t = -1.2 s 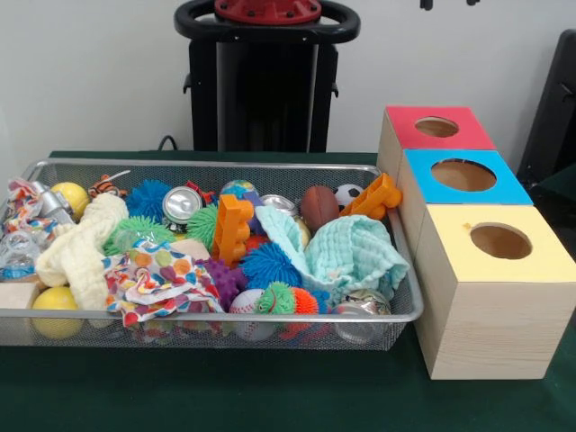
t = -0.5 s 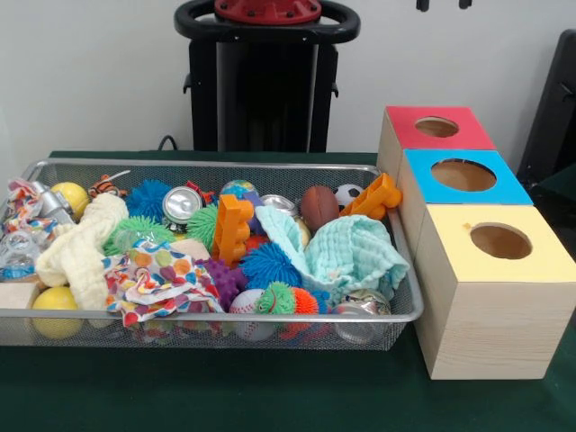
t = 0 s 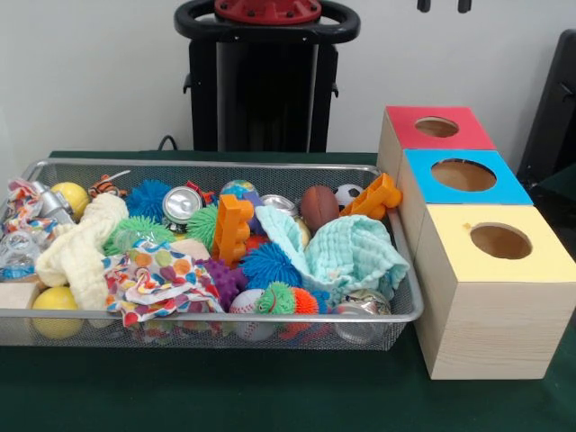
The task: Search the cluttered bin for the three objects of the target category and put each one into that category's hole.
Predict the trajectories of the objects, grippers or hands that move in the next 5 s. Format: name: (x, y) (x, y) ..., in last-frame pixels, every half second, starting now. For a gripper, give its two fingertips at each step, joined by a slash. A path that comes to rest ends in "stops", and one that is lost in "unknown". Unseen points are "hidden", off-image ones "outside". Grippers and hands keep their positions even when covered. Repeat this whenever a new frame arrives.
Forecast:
robot gripper: (424, 10)/(464, 11) (426, 4)/(470, 6) (411, 7)/(459, 7) (416, 14)/(461, 13) (397, 19)/(439, 17) (394, 15)/(434, 12) (398, 9)/(437, 5) (408, 18)/(448, 14) (433, 40)/(475, 38) (415, 19)/(456, 16) outside

